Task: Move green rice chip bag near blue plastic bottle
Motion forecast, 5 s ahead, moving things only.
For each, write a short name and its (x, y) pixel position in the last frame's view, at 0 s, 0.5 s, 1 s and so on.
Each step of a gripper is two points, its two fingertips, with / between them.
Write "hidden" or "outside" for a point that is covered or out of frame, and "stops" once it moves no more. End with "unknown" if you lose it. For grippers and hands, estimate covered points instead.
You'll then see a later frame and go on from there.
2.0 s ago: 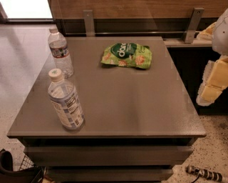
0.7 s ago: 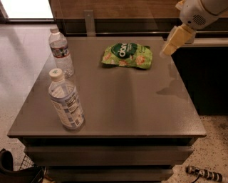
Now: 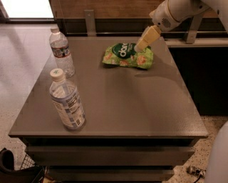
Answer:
robot gripper: (136, 50)/(150, 15) (130, 55)/(144, 28) (129, 60)/(143, 39) (128, 62)/(142, 43) (127, 61)/(136, 49) (126, 60)/(132, 52) stops

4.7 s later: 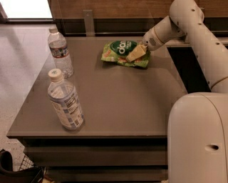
green rice chip bag: (126, 54) (126, 54) (128, 53) (136, 48) (148, 42) (159, 39) (165, 45) (167, 56) (160, 77) (151, 92) (144, 90)
robot gripper: (126, 59)/(131, 52) (126, 59)/(131, 52) (129, 58)/(134, 51) (136, 53)/(141, 46) (148, 48)/(152, 40) (159, 45)/(163, 37) (165, 52)/(168, 42) (166, 63)/(169, 53) (160, 84)/(164, 74) (152, 99)/(156, 89) (145, 97)/(149, 87)

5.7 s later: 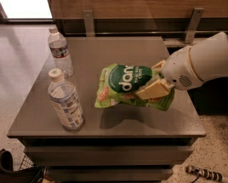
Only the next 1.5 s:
green rice chip bag: (135, 87) (134, 86) (136, 96) (138, 105)
robot gripper: (136, 94)/(140, 84) (135, 93)/(140, 83) (134, 99)/(144, 72) (133, 105)/(150, 61)

